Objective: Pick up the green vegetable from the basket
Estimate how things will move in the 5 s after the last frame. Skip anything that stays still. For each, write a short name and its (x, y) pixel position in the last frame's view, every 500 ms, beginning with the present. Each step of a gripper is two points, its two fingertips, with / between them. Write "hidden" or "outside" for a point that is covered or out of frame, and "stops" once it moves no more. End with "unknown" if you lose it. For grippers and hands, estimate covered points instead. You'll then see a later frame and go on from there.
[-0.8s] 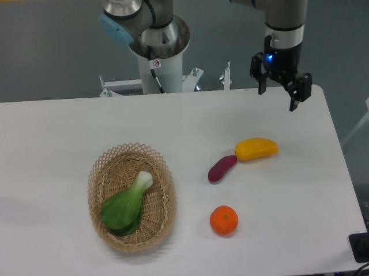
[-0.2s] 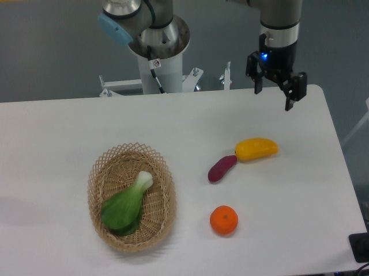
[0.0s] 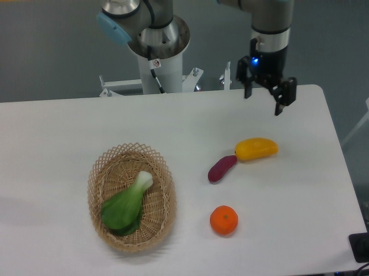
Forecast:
green bok choy: (126, 206) (126, 206) (126, 206) (126, 206) (126, 206) (126, 206) (125, 206) (125, 207) (125, 210) (154, 204) (191, 185)
gripper: (278, 112)/(250, 96) (232, 135)/(200, 123) (189, 158)/(160, 143) (160, 177)/(135, 159) (153, 182)/(130, 164) (154, 184)/(131, 167) (152, 188)/(133, 176) (148, 187)/(138, 180) (148, 188)/(138, 181) (176, 182)/(164, 176) (227, 162)/(214, 156)

